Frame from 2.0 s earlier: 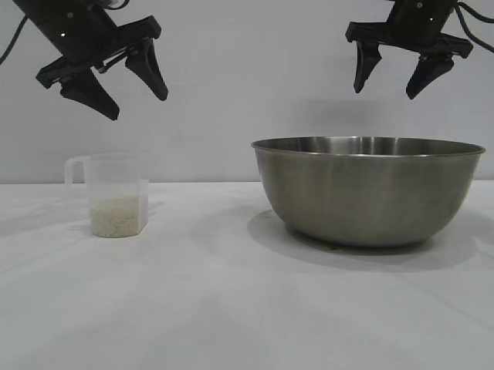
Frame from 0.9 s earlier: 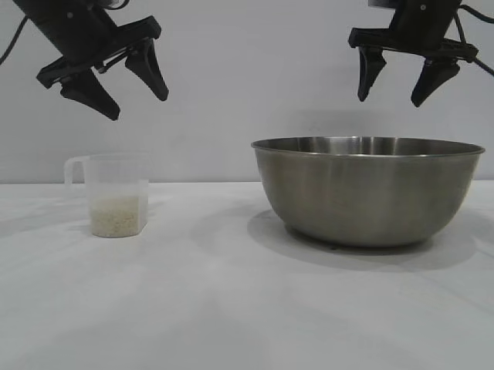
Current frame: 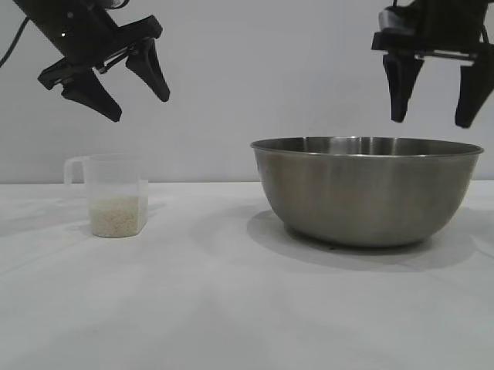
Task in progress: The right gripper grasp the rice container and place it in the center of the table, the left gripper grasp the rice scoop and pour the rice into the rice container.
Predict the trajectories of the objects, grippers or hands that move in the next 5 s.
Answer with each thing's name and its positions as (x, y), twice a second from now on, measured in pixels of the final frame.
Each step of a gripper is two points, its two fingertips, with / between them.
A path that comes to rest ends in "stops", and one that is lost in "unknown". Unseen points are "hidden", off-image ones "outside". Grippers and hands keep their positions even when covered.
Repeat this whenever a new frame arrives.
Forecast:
stainless steel bowl: (367, 190) (367, 190) (368, 190) (316, 186) (285, 196) (280, 198) stops
right gripper: (398, 121)/(462, 126) (420, 168)/(479, 177) (455, 183)/(465, 185) (404, 170)/(414, 172) (376, 186)/(386, 187) (341, 183)/(398, 193) (385, 78)/(446, 81) outside outside outside outside

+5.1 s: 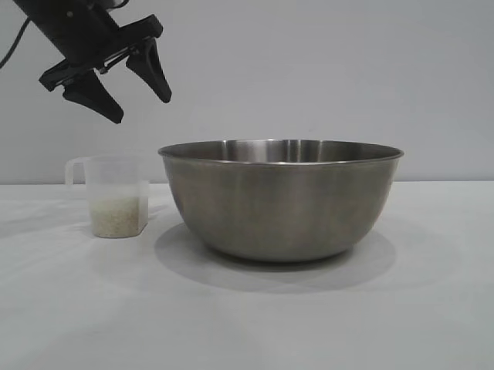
left gripper: (119, 121)/(168, 100) (111, 102)/(159, 80) (96, 65)/(141, 41) (81, 28)/(124, 2) outside outside outside outside outside outside outside

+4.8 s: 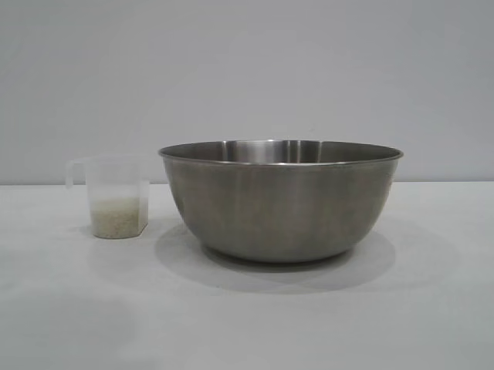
left gripper: outside (0, 23)/(5, 9) outside outside outside outside outside outside outside (26, 187)/(5, 165) (52, 187)/(47, 157)

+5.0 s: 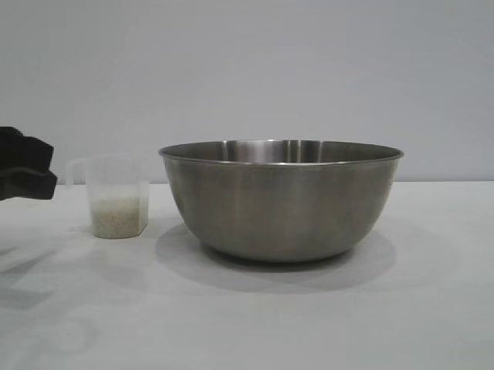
clear plastic measuring cup: (113, 195) (113, 195) (113, 195) (116, 196) (128, 196) (125, 193) (130, 156) (160, 83) (197, 36) (219, 27) (234, 34)
left gripper: (54, 187)/(50, 156) (67, 193)/(77, 169) (81, 191)/(96, 173) (85, 190)/(105, 177) (113, 181)/(121, 177) (125, 176)/(128, 173) (127, 147)/(132, 143) (142, 77)/(147, 71) (172, 9)/(177, 5) (211, 0)/(215, 0) (243, 0)/(247, 0)

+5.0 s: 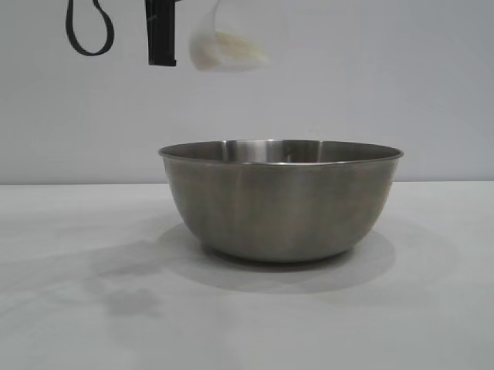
clear plastic measuring cup: (235, 35) (244, 41) (246, 56) (248, 71) (251, 73) (254, 72) (259, 62) (212, 28) (126, 38) (113, 97) (101, 157)
left gripper: (245, 0)/(249, 0) (261, 1)/(264, 0) (269, 16)/(274, 12) (278, 32)/(283, 23) (283, 36)/(289, 27) (286, 35)/(292, 26) (286, 23)/(292, 13) (219, 1)/(224, 1) (140, 38)/(144, 32) (125, 93)/(130, 87) (111, 148)/(115, 143)

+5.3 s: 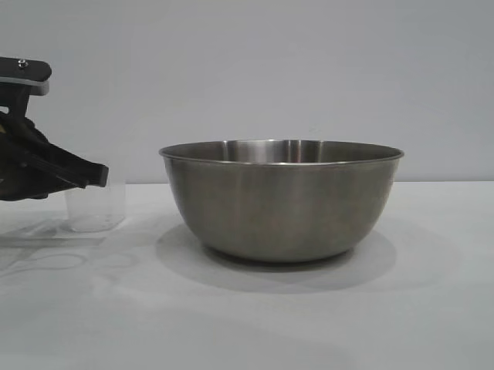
left gripper: (103, 179)/(107, 174) (80, 185)/(97, 177) (41, 201)/(65, 188) outside outside (2, 248)/(17, 217) (1, 223)/(25, 203) (0, 142)/(46, 131) outside outside outside

